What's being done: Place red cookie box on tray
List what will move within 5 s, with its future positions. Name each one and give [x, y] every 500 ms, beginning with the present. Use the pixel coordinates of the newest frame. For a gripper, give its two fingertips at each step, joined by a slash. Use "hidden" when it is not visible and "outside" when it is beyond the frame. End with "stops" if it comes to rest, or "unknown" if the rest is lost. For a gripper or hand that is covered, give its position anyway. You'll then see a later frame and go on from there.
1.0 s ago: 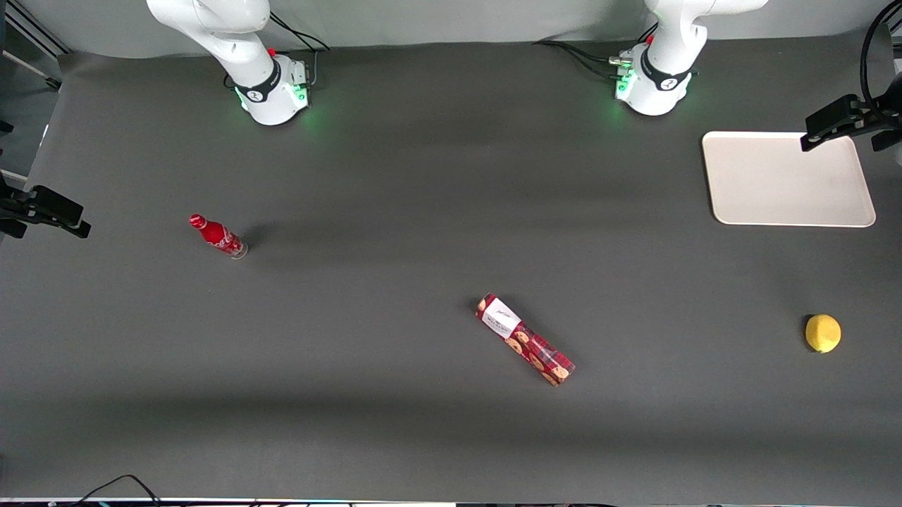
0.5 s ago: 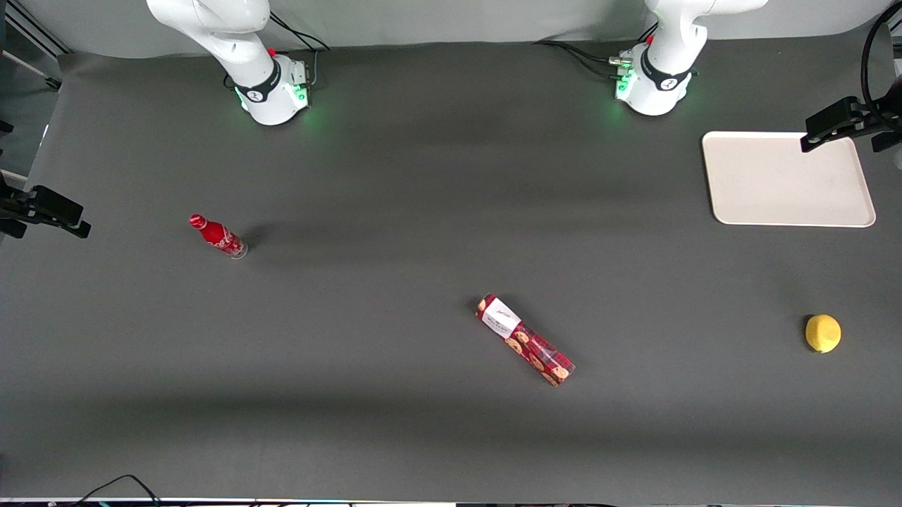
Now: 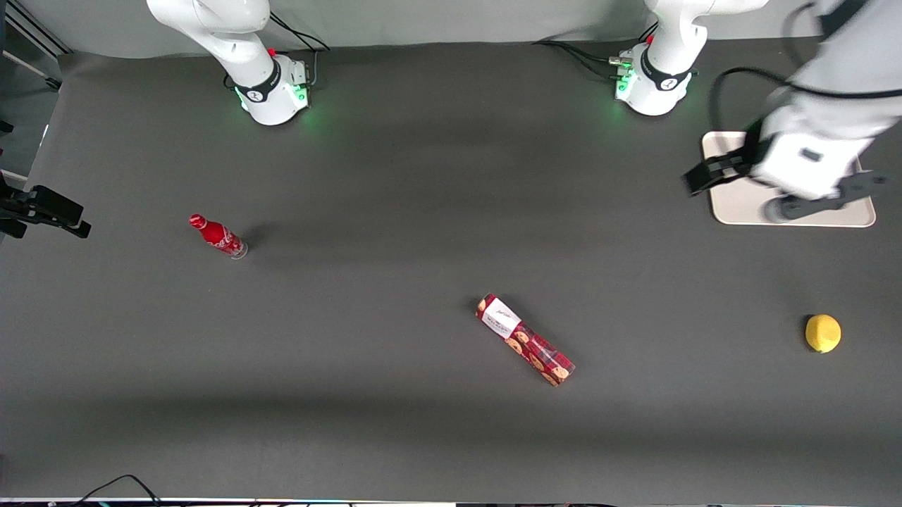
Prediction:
red cookie box: [524, 339] [524, 339] [524, 339] [524, 339] [524, 339] [527, 338] [556, 329] [668, 253] [862, 155] hidden hidden
gripper: [691, 191]/[747, 173] [594, 287]/[630, 253] [552, 338]/[576, 301] [521, 349]/[543, 315] [513, 350]/[534, 320] [520, 342]/[526, 333] [544, 334]/[548, 328] [649, 260]/[657, 254] [841, 162]/[855, 159] outside outside

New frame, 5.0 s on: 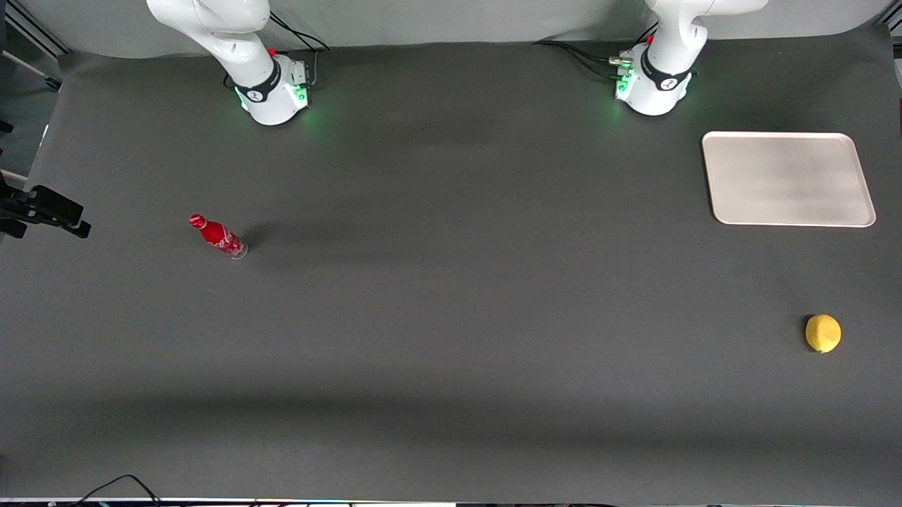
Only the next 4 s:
gripper: outside [897, 150]/outside [868, 162]/[876, 163] [865, 156]/[873, 157] [858, 158]/[895, 160] outside outside [894, 119]/outside [779, 151]/[843, 158]

